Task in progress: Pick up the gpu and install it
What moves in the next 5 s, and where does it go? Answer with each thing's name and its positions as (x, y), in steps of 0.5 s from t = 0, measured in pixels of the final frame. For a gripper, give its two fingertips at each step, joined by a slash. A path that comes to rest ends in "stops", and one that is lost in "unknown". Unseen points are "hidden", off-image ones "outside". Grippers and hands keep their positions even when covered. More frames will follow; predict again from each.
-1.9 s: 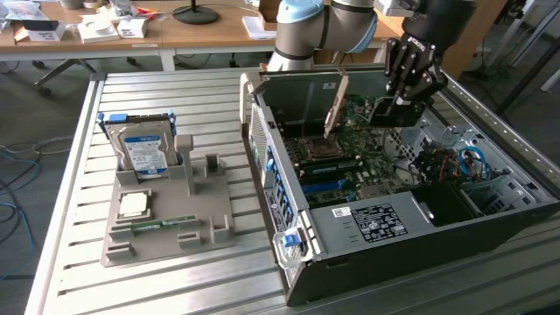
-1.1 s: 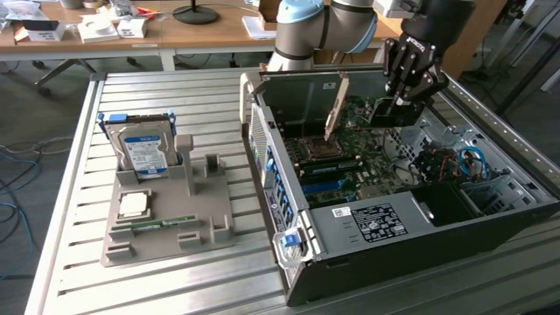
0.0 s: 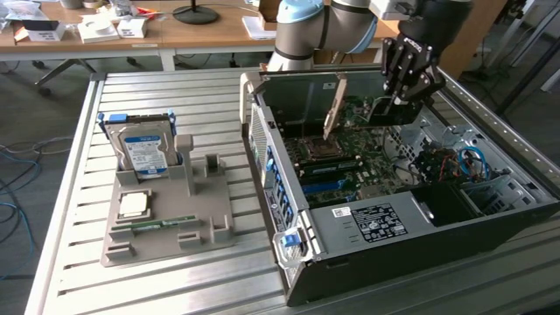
green graphics card with metal bracket: (374, 111) (374, 111) (374, 111) (374, 111) (374, 111) (373, 112) (372, 115) (371, 117) (370, 118) stops
gripper: (387, 105)/(391, 111) (386, 105)/(390, 112) (386, 105)/(390, 111) (386, 105)/(390, 111) (386, 105)/(390, 111) (385, 106)/(389, 113) (384, 109)/(388, 115) (383, 111)/(387, 118) (382, 111)/(386, 118) (379, 113)/(384, 119) (377, 115)/(381, 121)

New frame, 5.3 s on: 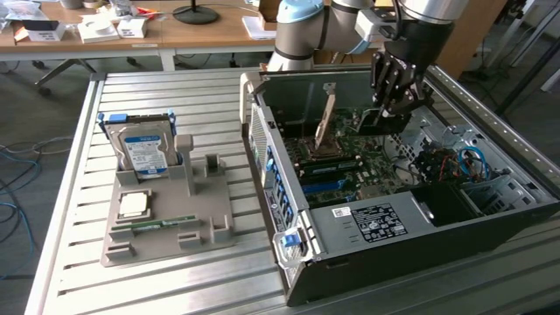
green graphics card with metal bracket: (366, 122) (364, 123) (363, 125) (361, 127) (360, 128) (358, 129) (356, 132) (356, 135) (356, 137) stops
gripper: (376, 116)/(380, 122) (375, 118)/(378, 124) (374, 119)/(377, 126) (372, 122)/(376, 128) (371, 122)/(375, 129) (368, 124)/(372, 130) (366, 127)/(370, 134) (365, 130)/(369, 136) (367, 132)/(370, 139) stops

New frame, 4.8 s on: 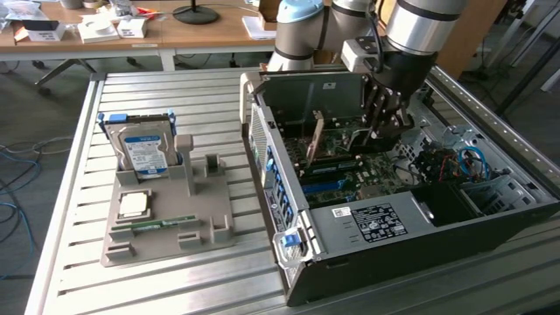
green graphics card with metal bracket: (355, 141) (353, 142) (352, 145) (350, 148) (349, 150) (348, 151) stops
gripper: (366, 135)/(370, 142) (364, 136)/(367, 143) (362, 139)/(366, 146) (361, 142)/(365, 149) (360, 144)/(364, 151) stops

